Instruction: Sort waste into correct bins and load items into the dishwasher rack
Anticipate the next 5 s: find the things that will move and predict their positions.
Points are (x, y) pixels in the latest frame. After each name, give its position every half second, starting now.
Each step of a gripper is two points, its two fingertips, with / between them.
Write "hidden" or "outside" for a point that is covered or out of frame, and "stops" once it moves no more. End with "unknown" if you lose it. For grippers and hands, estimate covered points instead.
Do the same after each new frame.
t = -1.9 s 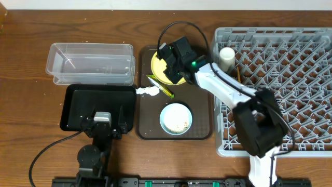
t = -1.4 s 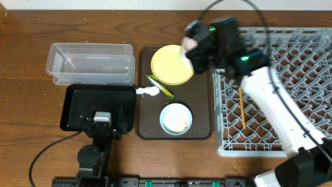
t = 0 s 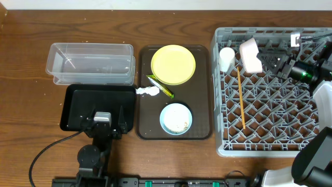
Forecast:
pink bowl: (251, 56) (262, 47) (262, 41) (253, 35) (256, 37) (262, 41) (263, 45) stops
robot's right gripper: (258, 54)/(258, 54) (269, 38)/(269, 38) (270, 33)/(270, 33) (258, 27)/(258, 27) (267, 33)/(266, 33) (271, 40)/(270, 43) (275, 41)/(273, 45) (276, 28)/(277, 33) (259, 27)/(264, 27) (268, 29)/(270, 29) (270, 41)/(271, 41)

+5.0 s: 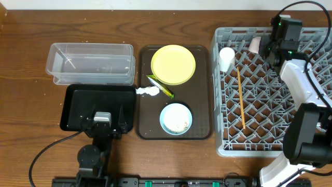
robot's right gripper: (270, 41)/(271, 41) (271, 39)/(271, 39) (269, 37)/(269, 37) (273, 52)/(273, 52) (244, 41)/(248, 41) (178, 75)/(185, 72) (160, 94)/(167, 89) (162, 95)/(169, 90) (176, 81)/(183, 77) (175, 90)/(180, 86) (175, 91)/(181, 87)

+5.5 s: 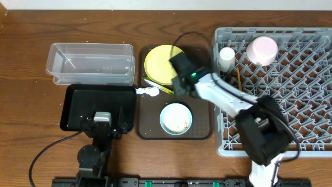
yellow plate: (166, 65) (166, 65) (166, 68) (173, 49) (217, 62) (270, 86) (281, 89) (282, 87) stops
robot's right gripper: (182, 82)/(186, 80) (185, 67)/(190, 68) (186, 69)/(187, 69) (195, 45)/(195, 45) (269, 54)/(269, 54) (300, 76)/(300, 76) (292, 71)/(292, 71) (293, 59)/(293, 59) (291, 58)/(291, 58) (289, 60)/(289, 60) (293, 64)/(293, 64)

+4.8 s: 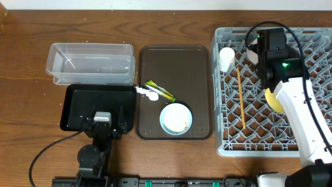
robot's right gripper: (291, 61)/(291, 61) (294, 64)/(294, 64) (282, 65)/(285, 64) (272, 61)/(293, 53) (217, 61)/(234, 52) (159, 112)/(165, 105) (151, 133)/(156, 126) (159, 107)/(179, 91) (166, 101)/(186, 86) (166, 101)/(186, 86) (180, 89)/(202, 78)

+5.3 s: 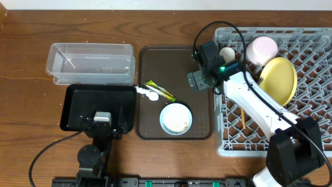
robot's left gripper: (96, 106)/(121, 107) (95, 105)/(121, 106) (96, 110)/(121, 110) (118, 96)/(134, 94) (131, 97)/(138, 94) (143, 96)/(151, 93) (145, 96)/(154, 93) (146, 95)/(156, 92) (151, 96)/(161, 94) (147, 98)/(157, 97) (148, 100)/(153, 99)

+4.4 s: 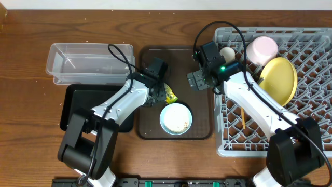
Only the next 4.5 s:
robot's left gripper: (148, 97)/(158, 95) (147, 101)/(154, 100) (151, 99)/(152, 98) (150, 82)/(150, 82) (117, 59)/(118, 59) (117, 64)/(117, 63) (115, 55)/(116, 55) (123, 65)/(124, 65) (130, 69)/(131, 68) (129, 68)/(131, 67)

